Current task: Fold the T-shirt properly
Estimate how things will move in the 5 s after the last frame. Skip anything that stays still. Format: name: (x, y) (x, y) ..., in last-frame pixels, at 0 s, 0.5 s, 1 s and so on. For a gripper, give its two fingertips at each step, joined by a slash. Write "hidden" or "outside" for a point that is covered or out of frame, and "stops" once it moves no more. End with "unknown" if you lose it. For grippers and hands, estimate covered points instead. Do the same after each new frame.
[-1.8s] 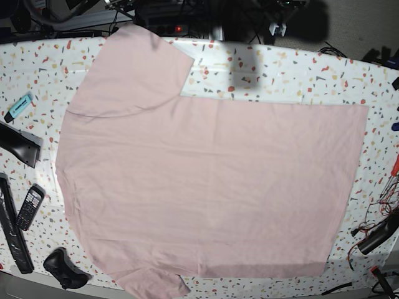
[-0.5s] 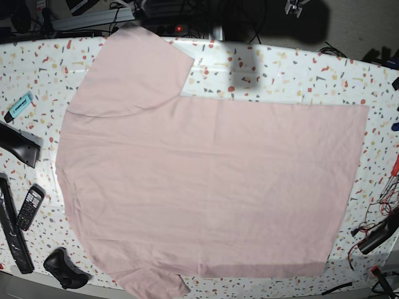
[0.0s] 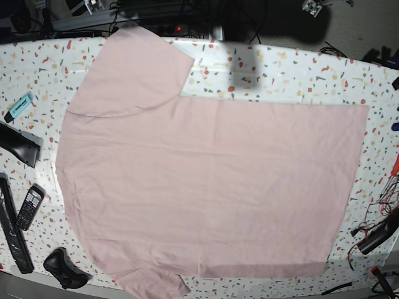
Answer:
robot's left gripper: (307, 6)/(300, 2) (326, 61)/(320, 54) (352, 119)/(343, 104) (348, 113)/(344, 97) (354, 128)/(349, 114) (351, 124)/(349, 118) (342, 117)/(342, 116) stops
robot's right gripper: outside (84, 40)/(76, 46) (79, 50)/(71, 56) (74, 67)/(65, 73) (75, 64)/(66, 70) (75, 64)/(66, 69) (68, 59)/(51, 76) (76, 59)/(63, 76) (104, 67)/(93, 85) (109, 71)/(99, 89) (102, 84)/(102, 84)

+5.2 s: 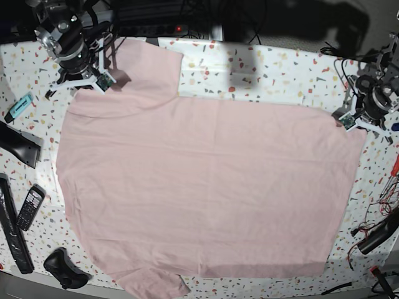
pink T-shirt: (195, 176) (195, 171) (198, 166) (197, 167) (197, 167) (195, 156) (194, 150) (193, 173) (191, 179) stops
robot's left gripper: (341, 118)/(340, 117) (345, 106)/(345, 105) (353, 101)/(353, 100) (351, 100)/(350, 99) (351, 101)/(351, 100) (355, 102)/(354, 101) (369, 105)/(368, 104) (370, 145)/(370, 144) (362, 165)/(361, 165) (349, 174)/(348, 173) (357, 175)/(348, 168)
robot's right gripper: (94, 92)/(94, 93) (79, 59)/(78, 60) (78, 57)/(76, 60) (113, 64)/(99, 79) (110, 75)/(110, 75) (102, 53)/(102, 53) (80, 64)/(80, 64) (83, 118)/(82, 118) (80, 145)/(80, 145) (82, 141)/(81, 141) (85, 137)/(74, 141)

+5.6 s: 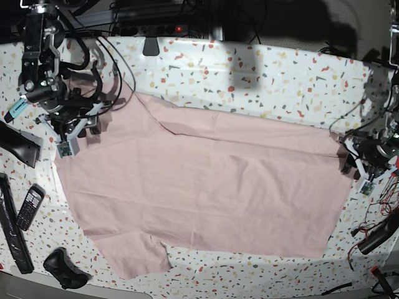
pink T-shirt: (190, 180) (189, 176) (189, 171) (189, 168) (189, 168) (188, 168) (192, 162) (194, 154) (191, 138) (192, 133) (192, 130)
robot's left gripper: (353, 183)/(343, 177) (342, 167)/(332, 163) (337, 138)/(327, 133) (345, 115)/(335, 110) (355, 133)/(348, 122) (350, 141)/(346, 130) (351, 118)/(351, 117) (349, 87)/(349, 87) (347, 59)/(347, 59) (345, 47)/(345, 46) (345, 45)/(345, 44)
robot's right gripper: (93, 142)/(81, 146) (101, 128)/(90, 130) (102, 104)/(91, 107) (101, 92)/(90, 95) (101, 94)/(90, 97) (101, 95)/(90, 98) (98, 95)/(88, 97) (100, 88)/(90, 92) (85, 71)/(75, 74) (85, 70)/(75, 73) (76, 76)/(65, 80)

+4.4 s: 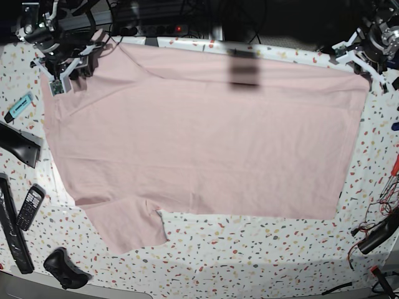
pink T-shirt: (192, 134) (192, 131) (191, 130) (189, 130) (188, 131) (188, 131) (189, 131) (189, 131) (189, 131) (191, 129) (198, 124)
robot's left gripper: (345, 49)/(345, 49) (346, 46)/(345, 45) (341, 70)/(339, 58) (371, 164)/(362, 153) (358, 159)/(349, 151) (344, 140)/(337, 130) (342, 135)/(336, 125) (348, 124)/(344, 119) (350, 121)/(349, 120) (357, 87)/(357, 86) (380, 81)/(373, 67)
robot's right gripper: (85, 70)/(75, 74) (82, 72)/(72, 75) (63, 102)/(52, 105) (66, 123)/(55, 125) (72, 128)/(62, 129) (73, 125)/(62, 126) stops

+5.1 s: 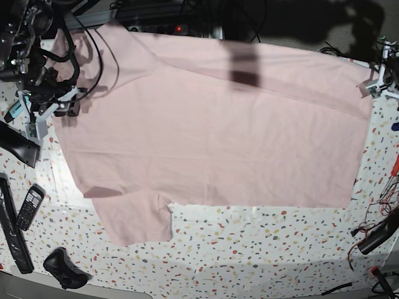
robot's left gripper: (383, 82)/(374, 65) (392, 167)/(380, 150) (365, 208)/(350, 204) (368, 210)/(354, 211) (361, 202)/(347, 204) (349, 195)/(339, 196) (334, 190)/(333, 190) stops
robot's right gripper: (74, 123)/(63, 125) (74, 125)/(63, 127) (74, 123)/(64, 125) (77, 120)/(66, 122) (80, 119)/(70, 121) (80, 119)/(70, 120) (78, 134)/(67, 136) (64, 181)/(51, 182) (70, 191)/(55, 191) (78, 197)/(65, 195) (80, 189)/(72, 188)

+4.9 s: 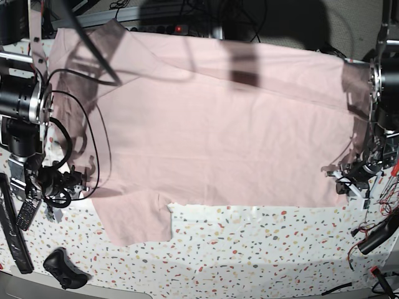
pink T-shirt: (200, 123) (199, 126) (199, 126) (200, 119) (202, 109) (203, 96) stops
robot's left gripper: (333, 189)/(332, 189) (333, 191)/(333, 191) (340, 205)/(339, 205) (353, 197)/(353, 197) (362, 177)/(362, 177) (373, 156)/(373, 156) (374, 146)/(367, 145) (380, 153)/(365, 151) (381, 160)/(366, 159) stops
robot's right gripper: (82, 189)/(71, 187) (77, 188)/(76, 188) (85, 192)/(84, 192) (69, 191)/(68, 191) (51, 171)/(51, 171) (51, 131)/(51, 131) (60, 114)/(50, 115) (64, 154)/(49, 155) (103, 185)/(89, 187) (110, 186)/(98, 186) (116, 184)/(116, 184)

